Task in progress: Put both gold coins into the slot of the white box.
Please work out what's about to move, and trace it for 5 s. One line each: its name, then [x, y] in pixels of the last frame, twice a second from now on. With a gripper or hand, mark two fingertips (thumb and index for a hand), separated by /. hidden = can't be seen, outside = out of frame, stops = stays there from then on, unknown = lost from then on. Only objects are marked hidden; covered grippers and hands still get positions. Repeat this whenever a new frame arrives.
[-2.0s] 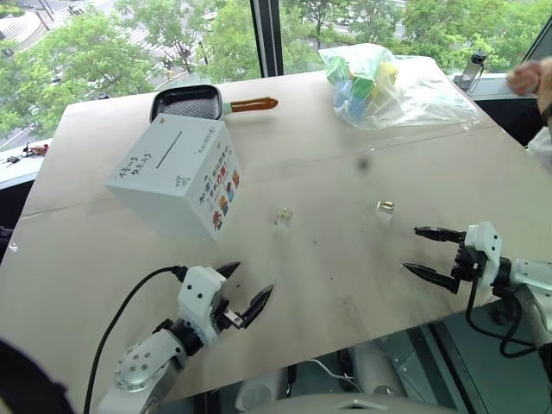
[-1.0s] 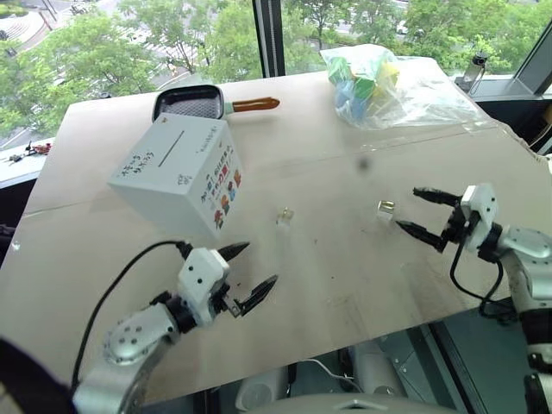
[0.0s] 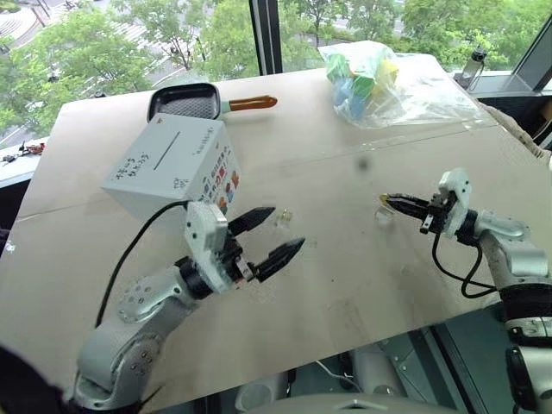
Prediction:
gold coin: [386, 200] [319, 179] [305, 188] [264, 143] [210, 112] [162, 135] [151, 150] hidden hidden hidden hidden
left gripper: [276, 207]/[305, 238] [294, 183]/[305, 183] [298, 185]/[303, 185] [262, 140]/[265, 142] [209, 111]/[213, 113] [161, 132]/[166, 134] [150, 152]/[154, 154] [157, 127]/[188, 132] [259, 224]/[285, 248] [226, 248]/[254, 266] [206, 245]/[237, 260]
right gripper: [386, 196]/[385, 200] [326, 176]/[322, 180] [310, 185]/[305, 189] [336, 174]/[326, 203] [329, 119]/[320, 162] [328, 130]/[321, 171] [329, 131]/[322, 171] [337, 142]/[327, 181] [361, 192]/[351, 229] [326, 203]/[311, 235] [283, 202]/[269, 224]

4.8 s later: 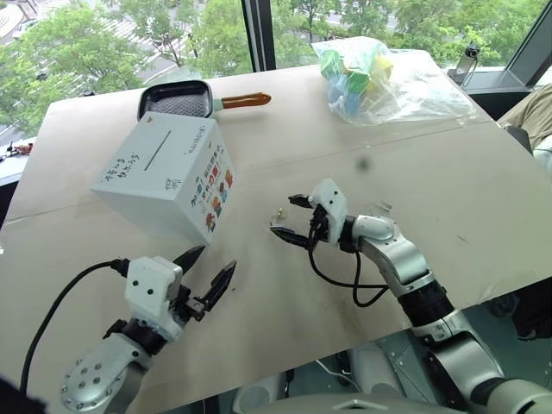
gold coin: [283, 214] [277, 216] [271, 211] [263, 202] [256, 192] [254, 189] [253, 189] [225, 146] [179, 122] [135, 140] [139, 153]
clear plastic coin stand: [280, 221] [272, 222] [268, 222] [268, 221] [268, 220] [268, 220] [268, 220] [266, 221] stops
left gripper: [205, 245]/[236, 260] [206, 244]/[237, 259] [211, 232]/[237, 243] [219, 212]/[237, 216] [227, 191]/[237, 189] [241, 187]/[247, 186] [249, 185]/[253, 185] [225, 141]/[229, 141] [179, 118]/[183, 119] [136, 136]/[141, 138] [139, 150]/[144, 152]
right gripper: [288, 198]/[269, 228] [275, 206]/[269, 218] [267, 202]/[265, 206] [261, 190]/[258, 193] [256, 178]/[252, 180] [254, 172]/[250, 175] [253, 172]/[249, 175] [293, 147]/[286, 156] [314, 124]/[306, 146] [307, 122]/[300, 151] [307, 122]/[300, 151]

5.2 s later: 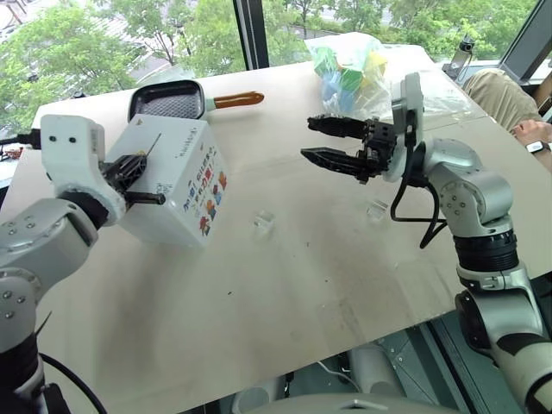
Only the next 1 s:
left gripper: [141, 155]/[146, 157] [132, 129]/[172, 131] [233, 247]/[262, 263]
right gripper: [307, 122]/[300, 151] [323, 129]/[315, 156] [386, 223]/[376, 246]
human hand: [519, 123]/[511, 130] [531, 129]/[524, 136] outside

